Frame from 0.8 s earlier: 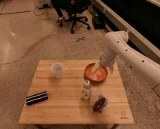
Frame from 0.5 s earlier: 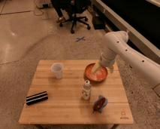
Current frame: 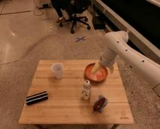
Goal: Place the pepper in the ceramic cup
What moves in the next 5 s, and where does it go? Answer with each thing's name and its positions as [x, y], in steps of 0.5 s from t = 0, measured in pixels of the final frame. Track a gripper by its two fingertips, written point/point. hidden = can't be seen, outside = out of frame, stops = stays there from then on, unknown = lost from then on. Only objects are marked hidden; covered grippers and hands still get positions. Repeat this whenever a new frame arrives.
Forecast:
dark red pepper: [99, 104] [99, 104] [99, 104] [99, 104] [99, 104] [99, 104] [99, 104] [100, 105] [102, 106] [104, 106] [104, 94]
robot's right gripper: [108, 73]/[91, 74] [108, 73]/[91, 74] [108, 73]/[91, 74] [110, 73]/[93, 74] [120, 78]/[102, 77] [123, 91]/[104, 88] [116, 99]/[98, 96] [112, 102]/[95, 100] [108, 104]/[97, 103] [103, 103]/[102, 103] [102, 93]/[101, 93]

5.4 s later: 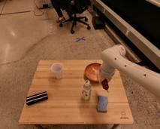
dark red pepper: [104, 83] [97, 71] [86, 66] [79, 65] [77, 63] [72, 60] [67, 57] [60, 55] [55, 57] [52, 60] [54, 64]
robot's right gripper: [101, 81]/[100, 81] [95, 70]/[94, 70] [80, 66]/[79, 66] [76, 66]/[75, 66] [75, 64]/[74, 64] [70, 60]/[69, 60] [64, 56]/[63, 57] [57, 56]/[56, 56] [52, 57]/[50, 59] [53, 58]/[45, 63] [55, 60]/[45, 66]

